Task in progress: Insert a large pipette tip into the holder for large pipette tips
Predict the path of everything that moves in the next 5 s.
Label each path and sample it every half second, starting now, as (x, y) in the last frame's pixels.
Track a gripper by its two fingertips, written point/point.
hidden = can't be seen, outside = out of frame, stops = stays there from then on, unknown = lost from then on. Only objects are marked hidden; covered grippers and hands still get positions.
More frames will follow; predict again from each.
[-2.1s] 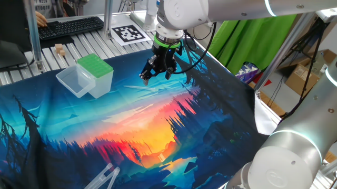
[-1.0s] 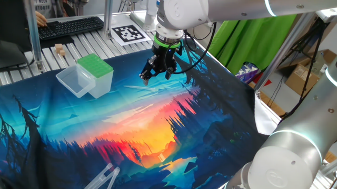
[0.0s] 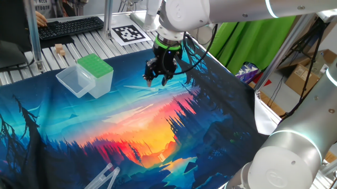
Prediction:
gripper: (148, 86)/(161, 86) (154, 88)/(156, 89) (156, 89)/(156, 89) (157, 86)/(157, 86) (156, 81)/(156, 81) (156, 76)/(156, 76) (154, 71)/(154, 71) (153, 65)/(153, 65) stops

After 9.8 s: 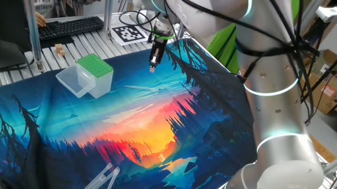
gripper: (152, 70)/(152, 70) (151, 73)/(151, 73) (152, 73)/(152, 73) (157, 74)/(157, 74) (160, 75)/(160, 75) stops

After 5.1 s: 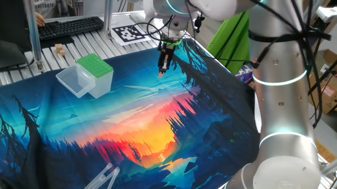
gripper: (160, 76)/(160, 76) (161, 76)/(161, 76) (159, 77)/(159, 77) (157, 80)/(157, 80) (157, 83)/(157, 83) (157, 85)/(157, 85) (157, 86)/(157, 86) stops

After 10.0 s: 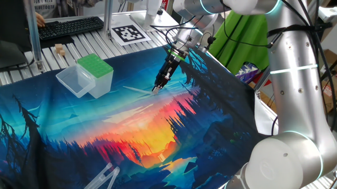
large clear pipette tip: (141, 91) (140, 91) (140, 92) (139, 93) (139, 92) (139, 91) (140, 89) (141, 86) (142, 83) (141, 78) (140, 75)
gripper: (153, 93)/(154, 95) (153, 93)/(153, 95) (152, 95)/(153, 96) (152, 96)/(152, 97) (152, 95)/(153, 96) (153, 92)/(153, 93) (154, 90)/(155, 91) (157, 86)/(157, 87) (156, 81)/(157, 82) (156, 74)/(157, 75) (155, 68)/(156, 69)

